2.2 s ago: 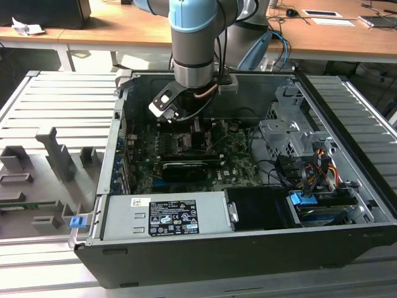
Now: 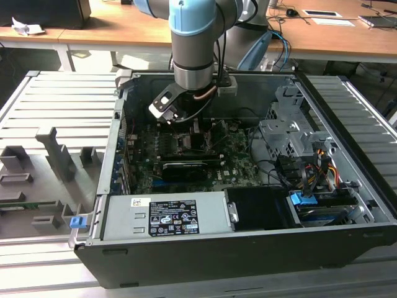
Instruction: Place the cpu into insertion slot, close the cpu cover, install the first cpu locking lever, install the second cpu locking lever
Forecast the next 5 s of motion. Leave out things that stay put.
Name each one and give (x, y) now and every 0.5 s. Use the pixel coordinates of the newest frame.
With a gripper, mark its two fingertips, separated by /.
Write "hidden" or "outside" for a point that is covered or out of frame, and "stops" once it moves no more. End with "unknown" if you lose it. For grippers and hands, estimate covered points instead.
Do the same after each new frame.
gripper: (196, 152)/(194, 139) (196, 152)/(194, 139) (196, 152)/(194, 140) (196, 152)/(194, 140) (196, 152)/(194, 140) (196, 152)/(194, 137) (196, 150)/(194, 136) (195, 147)/(194, 137) (195, 142)/(195, 140) stops

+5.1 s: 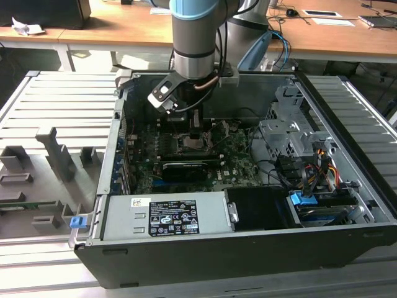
gripper: (195, 140)/(195, 139) (195, 138)/(195, 138) (195, 138)/(195, 138) (197, 137)/(197, 137) (197, 134)/(197, 133) (197, 132)/(197, 132) (197, 131)/(197, 131) (197, 129)/(197, 129) (198, 126)/(198, 125) (200, 124)/(200, 124) (202, 124)/(202, 124)

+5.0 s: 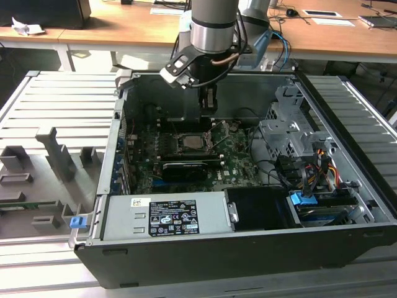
gripper: (202, 124)/(202, 124) (205, 124)/(205, 124) (206, 124)/(206, 124) (207, 124)/(207, 124) (207, 124)/(207, 124) (208, 124)/(208, 124) (209, 124)/(209, 124) stops

